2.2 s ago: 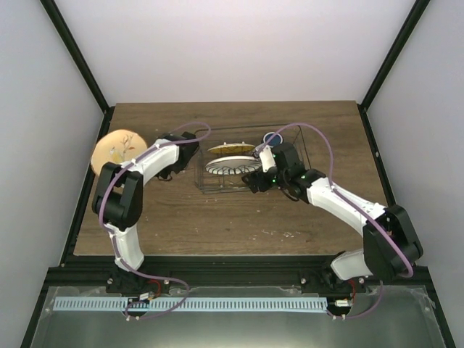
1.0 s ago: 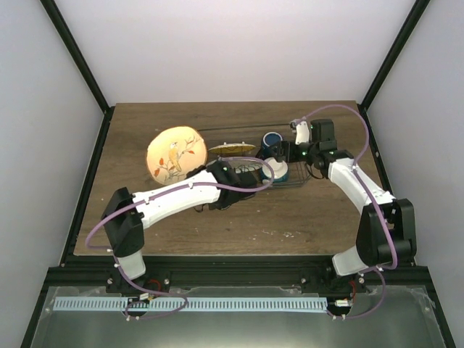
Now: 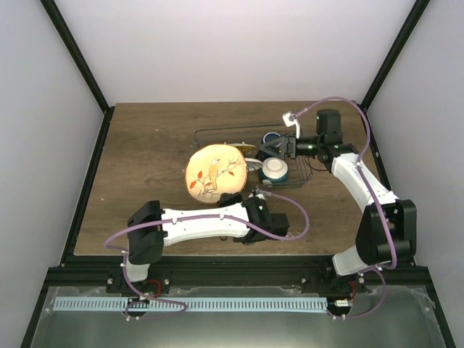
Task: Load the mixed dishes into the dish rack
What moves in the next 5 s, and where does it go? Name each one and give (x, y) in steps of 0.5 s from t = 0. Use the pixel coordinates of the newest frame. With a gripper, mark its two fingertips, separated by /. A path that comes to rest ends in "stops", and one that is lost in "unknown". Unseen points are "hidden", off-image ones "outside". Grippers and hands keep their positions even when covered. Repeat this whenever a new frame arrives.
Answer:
cream plate with bird painting: (216, 174) (235, 178) (241, 181) (244, 182) (245, 183) (244, 183) (244, 177) (245, 172) (246, 172) (250, 172) (252, 168)
robot's left gripper: (224, 195)/(224, 196) (240, 201)/(240, 202) (246, 204)/(246, 205) (248, 205)/(248, 206) (248, 206)/(248, 207) (250, 201)/(252, 211) (247, 200)/(251, 214) (251, 202)/(259, 219) (244, 154)/(263, 171) (209, 114)/(224, 121) (195, 121)/(207, 124)
robot's right gripper: (261, 147)/(266, 144) (256, 161)/(260, 158) (253, 166)/(257, 163) (253, 178)/(257, 176) (255, 179)/(257, 179) (254, 175)/(255, 174) (254, 167)/(256, 167) (255, 162)/(256, 161) (256, 162)/(258, 161) (259, 163)/(261, 162) (264, 157)/(267, 155)

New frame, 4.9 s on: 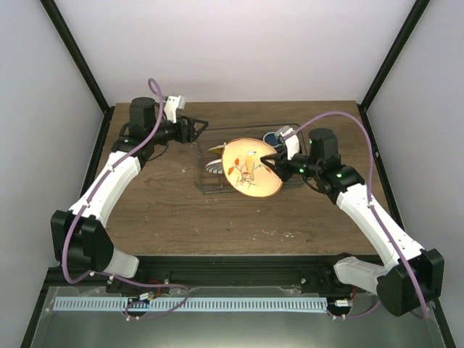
cream plate with bird painting: (252, 167) (252, 170) (236, 190) (235, 186) (235, 185) (236, 184) (232, 185) (225, 182) (229, 175) (236, 174) (245, 169)
black wire dish rack: (252, 157) (252, 157) (252, 157) (252, 157) (252, 157) (252, 157) (252, 157) (252, 157) (256, 153) (260, 151) (260, 151)
small yellow plate: (231, 149) (231, 149) (231, 149) (231, 149) (231, 149) (231, 149) (231, 149) (231, 149) (235, 145) (239, 141) (239, 141)
white plate with dark stripes: (233, 165) (233, 165) (233, 165) (233, 165) (233, 165) (233, 165) (233, 165) (233, 165) (238, 160) (241, 157) (241, 157)
teal and white bowl: hidden hidden (274, 170) (274, 170) (274, 170) (274, 170) (274, 170) (274, 170) (278, 165) (281, 162) (281, 162)
robot's left gripper: (195, 120)/(207, 123) (193, 121)/(205, 124) (192, 124)/(204, 126) (192, 126)/(204, 128) (192, 126)/(204, 128) (191, 129)/(203, 130) (190, 131)/(202, 133) stops
robot's right gripper: (262, 158)/(265, 156) (267, 158)/(269, 155) (245, 182)/(247, 178) (241, 183)/(242, 179) (243, 188)/(245, 184) (241, 184)/(242, 180) (237, 187)/(237, 183) (230, 181)/(231, 177) (234, 172)/(235, 168) (239, 170)/(239, 167) (247, 165)/(247, 161)

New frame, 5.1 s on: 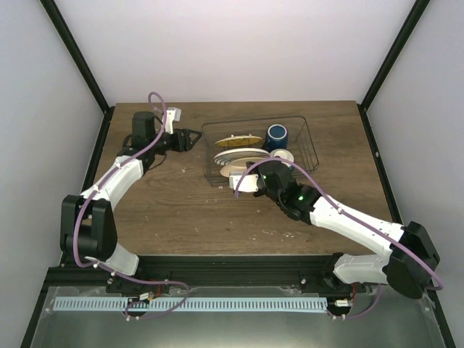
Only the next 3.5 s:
robot's left gripper: (189, 133)/(201, 134) (189, 133)/(200, 134) (189, 134)/(201, 134) (189, 134)/(200, 135) (188, 134)/(200, 135) (180, 133)/(191, 129) (163, 131)/(176, 125) (159, 135)/(173, 130)
robot's right gripper: (247, 167)/(247, 163) (246, 172)/(246, 168) (245, 172)/(245, 168) (240, 169)/(241, 157) (240, 172)/(244, 150) (268, 108)/(295, 88) (339, 106)/(367, 106) (333, 126)/(358, 128)

